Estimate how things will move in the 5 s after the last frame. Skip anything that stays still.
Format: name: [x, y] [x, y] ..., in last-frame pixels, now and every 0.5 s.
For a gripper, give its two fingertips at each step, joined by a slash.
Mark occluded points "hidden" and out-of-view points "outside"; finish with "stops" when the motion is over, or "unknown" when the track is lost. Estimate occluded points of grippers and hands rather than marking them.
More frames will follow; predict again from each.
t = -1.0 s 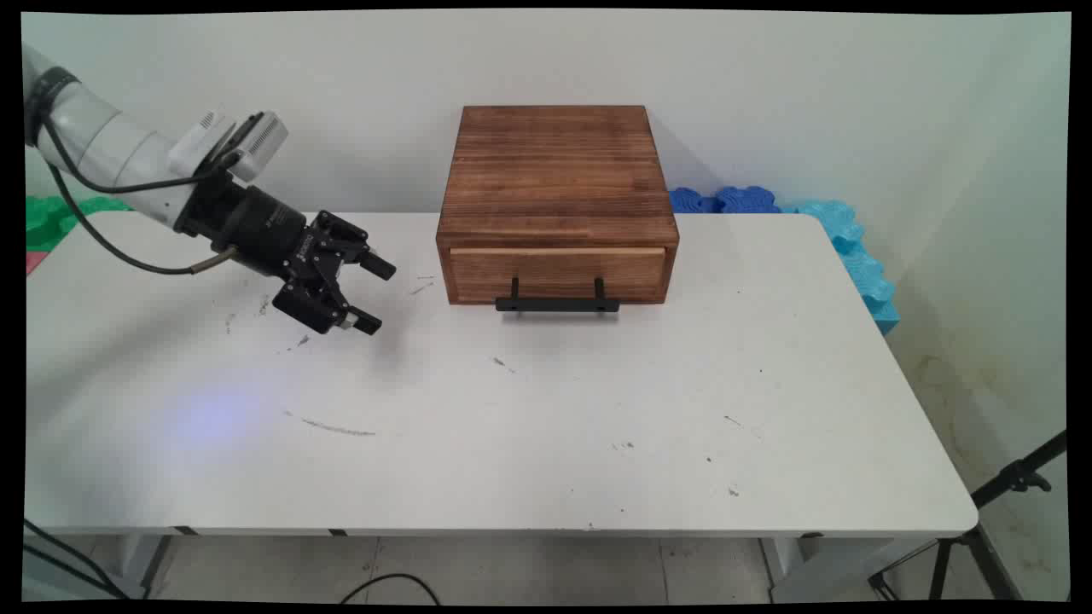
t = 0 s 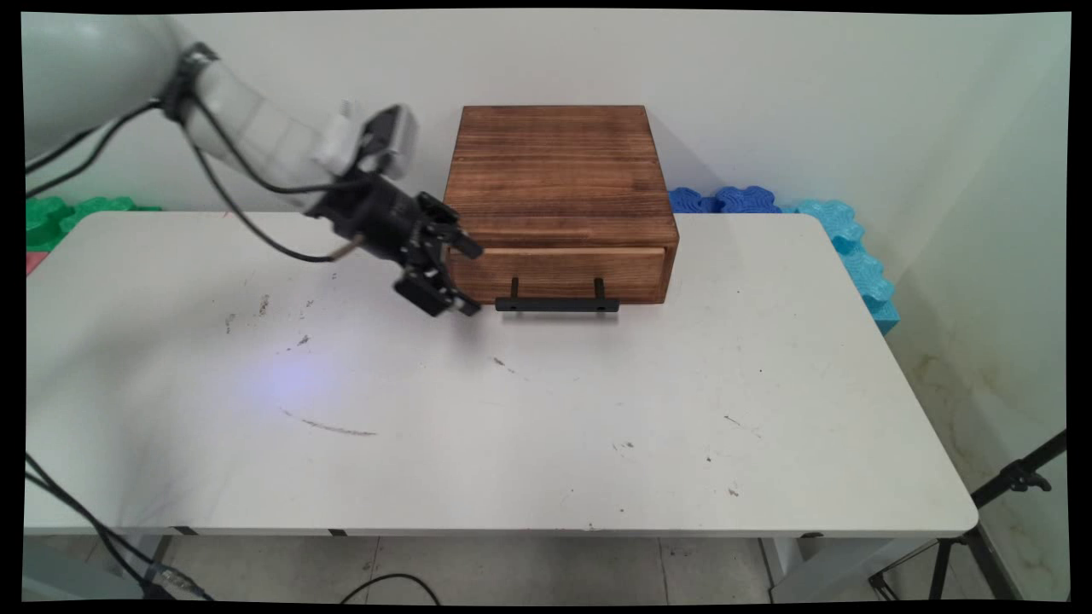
wooden drawer with black handle: [556, 275] [556, 275] [556, 275] [556, 275] [556, 275] [557, 281] [557, 288] [558, 296] [560, 307] [560, 317] [562, 327]
blue box: hidden hidden hidden hidden hidden hidden hidden [563, 261] [563, 281] [565, 296] [565, 312]
yellow snack packet: hidden hidden hidden hidden hidden hidden hidden hidden [607, 258] [609, 270] [611, 286]
red snack packet: hidden hidden hidden hidden hidden hidden hidden hidden [510, 287] [509, 301] [506, 317]
black robot gripper: [478, 252]/[474, 310] [526, 267]/[527, 325] [553, 285]/[555, 341] [564, 296]/[567, 354] [571, 303]/[574, 361] [574, 319]/[578, 380] [576, 338]/[581, 400] [578, 356]/[584, 421] [578, 382]/[584, 450] [578, 403]/[584, 474] [578, 425]/[584, 498]

